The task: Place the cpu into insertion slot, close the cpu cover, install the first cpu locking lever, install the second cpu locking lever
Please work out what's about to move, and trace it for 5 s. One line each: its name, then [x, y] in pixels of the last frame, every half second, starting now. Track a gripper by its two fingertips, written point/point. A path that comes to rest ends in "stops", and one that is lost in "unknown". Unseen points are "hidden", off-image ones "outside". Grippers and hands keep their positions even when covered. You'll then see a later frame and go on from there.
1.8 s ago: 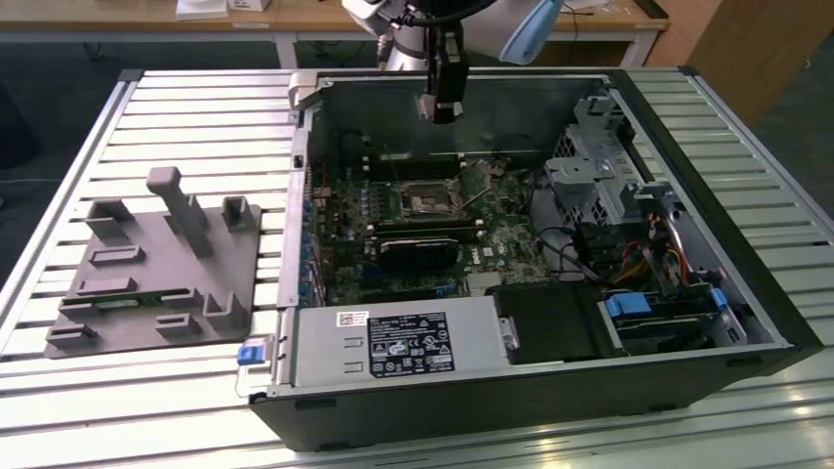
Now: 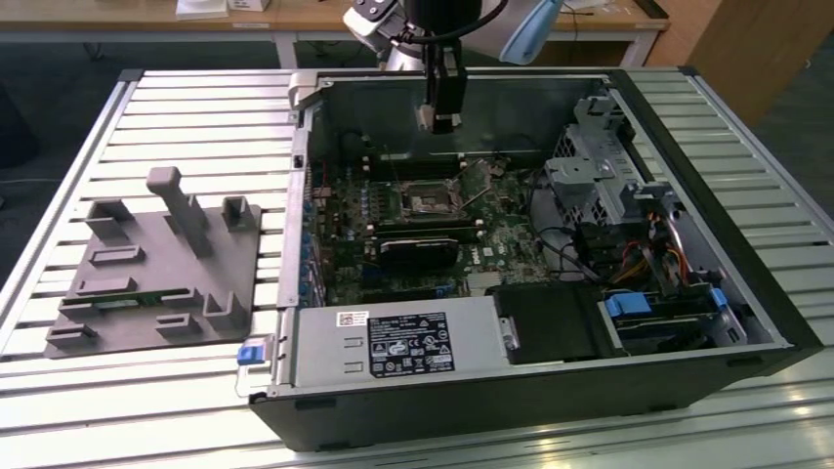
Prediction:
silver square CPU: [439, 117] [439, 119] [438, 124] [437, 128] [437, 131] [437, 134] [437, 136] [437, 138] [435, 144] [435, 148] [435, 151]
gripper: [441, 139]/[435, 116] [441, 141]/[435, 117] [440, 146]/[435, 123] [439, 151]/[434, 127] [439, 151]/[434, 128] [439, 155]/[433, 132] [438, 158]/[433, 135] [438, 159]/[433, 136] [438, 164]/[432, 141] stops

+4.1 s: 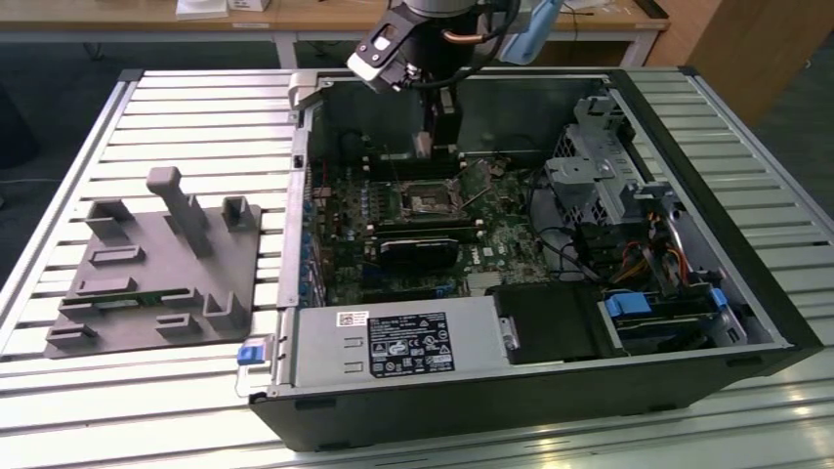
silver square CPU: [435, 145] [435, 148] [435, 151] [434, 154] [434, 156] [434, 159] [434, 161] [434, 163] stops
gripper: [438, 165]/[432, 142] [437, 169]/[432, 146] [437, 170]/[432, 147] [437, 174]/[431, 151] [436, 177]/[431, 154] [436, 179]/[431, 155] [436, 180]/[431, 157] [436, 183]/[430, 160] [435, 186]/[430, 163] stops

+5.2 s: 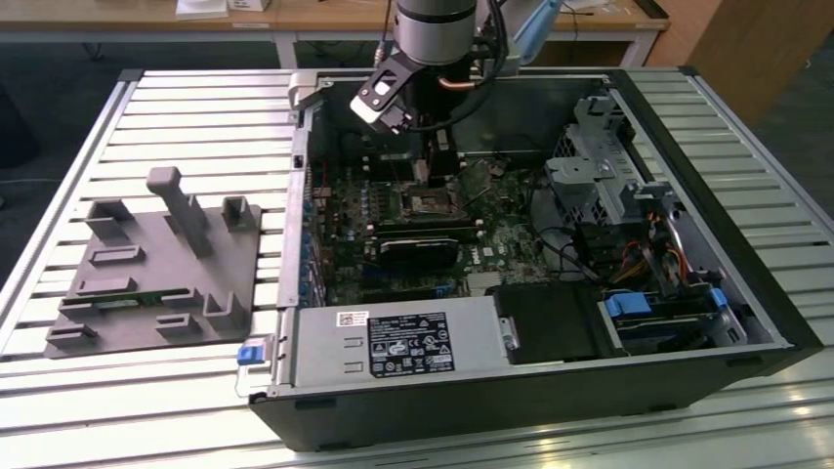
silver square CPU: [433, 171] [432, 173] [432, 176] [432, 179] [431, 181] [431, 182] [431, 182] [431, 185] stops
gripper: [435, 191]/[430, 168] [435, 192]/[430, 169] [434, 196]/[429, 173] [434, 199]/[429, 176] [434, 201]/[429, 178] [433, 202]/[429, 179] [433, 202]/[429, 179] [433, 205]/[428, 182] [433, 208]/[428, 185] stops

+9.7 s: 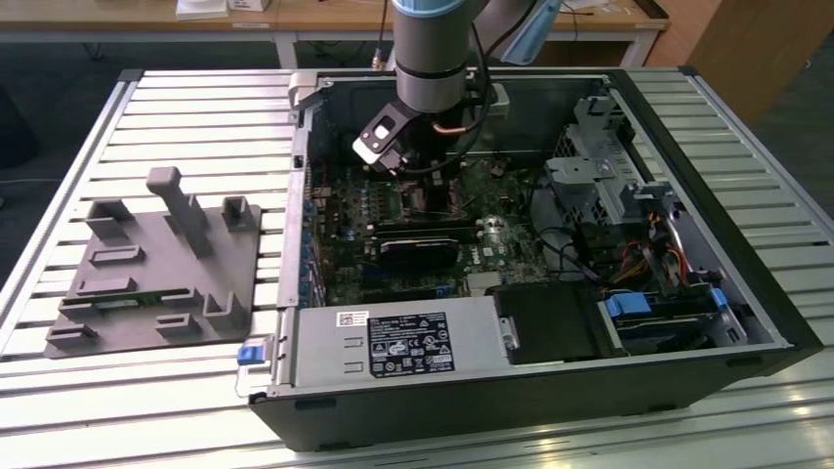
gripper: [432, 220]/[426, 191] [431, 218]/[426, 189] [430, 217]/[425, 188] [430, 217]/[425, 188] [430, 216]/[425, 186] [431, 216]/[425, 187] [430, 210]/[426, 188] [431, 206]/[427, 187] [430, 201]/[429, 194] stops

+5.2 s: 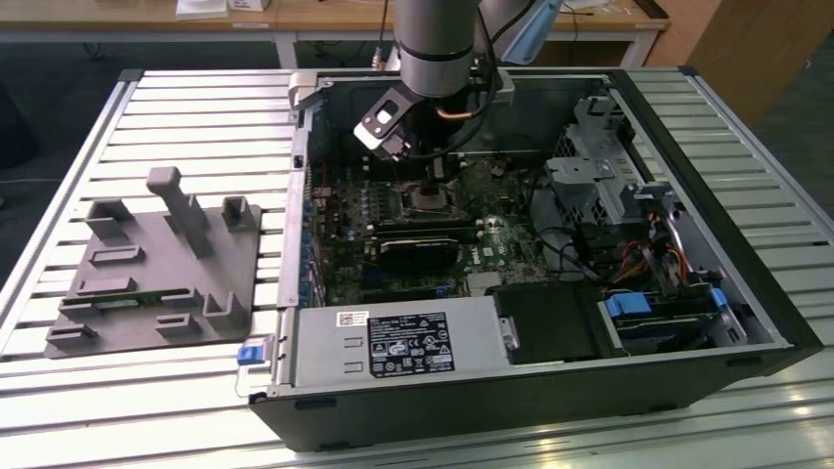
gripper: [429, 198]/[429, 198] [429, 198]/[429, 198] [430, 197]/[429, 196] [430, 194]/[430, 193] [430, 191]/[430, 190] [431, 185]/[431, 185] [432, 178]/[431, 178] [432, 179]/[432, 179] [433, 184]/[433, 183] [438, 185]/[438, 185] [445, 183]/[445, 183]

